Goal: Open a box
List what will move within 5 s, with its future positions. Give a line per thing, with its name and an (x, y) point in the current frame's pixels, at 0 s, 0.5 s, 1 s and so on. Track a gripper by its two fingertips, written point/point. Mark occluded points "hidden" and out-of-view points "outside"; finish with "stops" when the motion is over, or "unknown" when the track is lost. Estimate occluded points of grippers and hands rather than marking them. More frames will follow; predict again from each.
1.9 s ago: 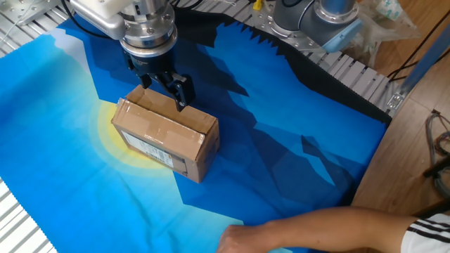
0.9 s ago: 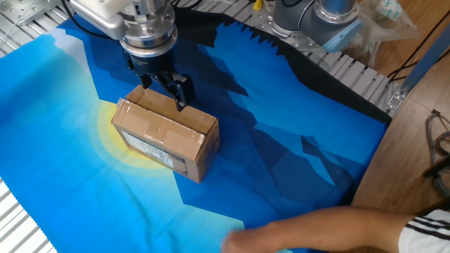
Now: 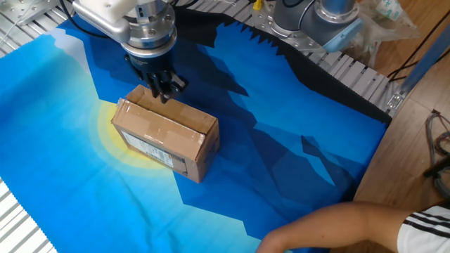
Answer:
gripper: (163, 95)/(162, 94) (162, 94)/(161, 94) (162, 94)/(162, 94) (163, 95)/(162, 95) (163, 96)/(162, 95) (162, 96)/(161, 96) (162, 96)/(162, 96) (163, 96)/(162, 96) (166, 98)/(165, 98) (166, 101)/(165, 101) (170, 103)/(170, 103)

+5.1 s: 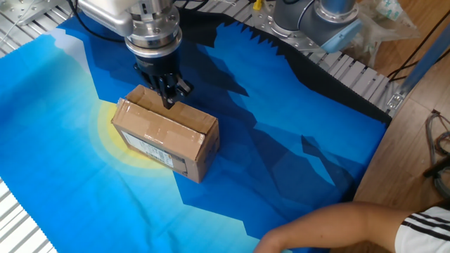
gripper: (171, 103)/(170, 103) (168, 104)/(168, 104) (166, 103)/(166, 103) (165, 102)/(165, 102) (165, 102)/(164, 102) (167, 99)/(167, 98) (174, 96)/(174, 96) (177, 100)/(177, 100) (177, 105)/(177, 105) (173, 110)/(173, 110) (163, 115)/(162, 114)

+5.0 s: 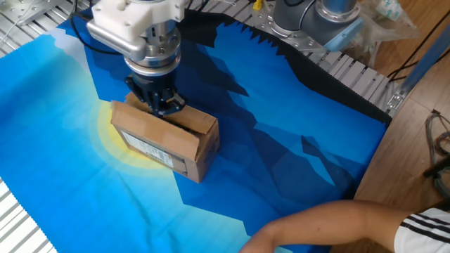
gripper: (161, 115)/(161, 114) (150, 119)/(149, 119) (142, 133)/(141, 133) (146, 121)/(145, 120) (157, 109)/(157, 109) (166, 112)/(165, 112) (168, 121)/(167, 120) (163, 130)/(162, 130) (154, 143)/(153, 143) (148, 160)/(147, 159) (147, 172)/(147, 171)

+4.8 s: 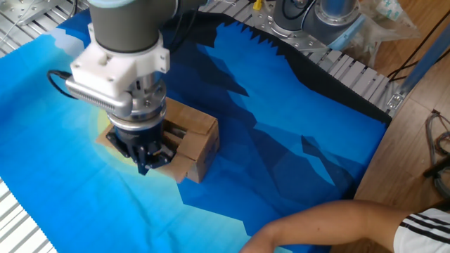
gripper: (147, 168)/(146, 168) (148, 172)/(148, 172) (135, 156)/(135, 156) (146, 131)/(145, 131) (170, 120)/(170, 120) (181, 111)/(181, 111) (177, 124)/(177, 124) (171, 137)/(171, 137) (164, 147)/(163, 147) (155, 168)/(154, 168) (153, 176)/(152, 176)

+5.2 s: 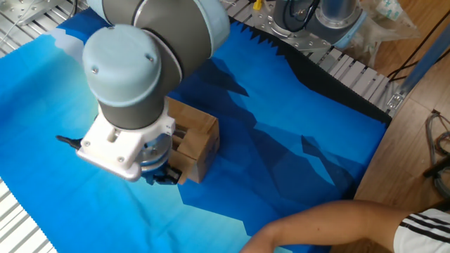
gripper: (154, 177)/(153, 177) (148, 180)/(147, 180) (123, 158)/(122, 158) (114, 125)/(114, 125) (148, 118)/(148, 117) (162, 122)/(161, 122) (161, 131)/(161, 131) (164, 131)/(164, 131) (172, 123)/(171, 123) (176, 113)/(176, 113) (178, 103)/(177, 103)

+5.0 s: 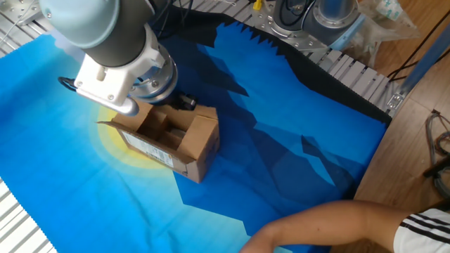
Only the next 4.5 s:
gripper: (178, 103)/(177, 103) (181, 95)/(181, 95) (186, 97)/(185, 97) (190, 107)/(189, 107) (188, 109)/(187, 109) (184, 105)/(184, 105) (170, 120)/(170, 120) (158, 128)/(157, 128) (152, 129)/(151, 129) (138, 125)/(138, 125)

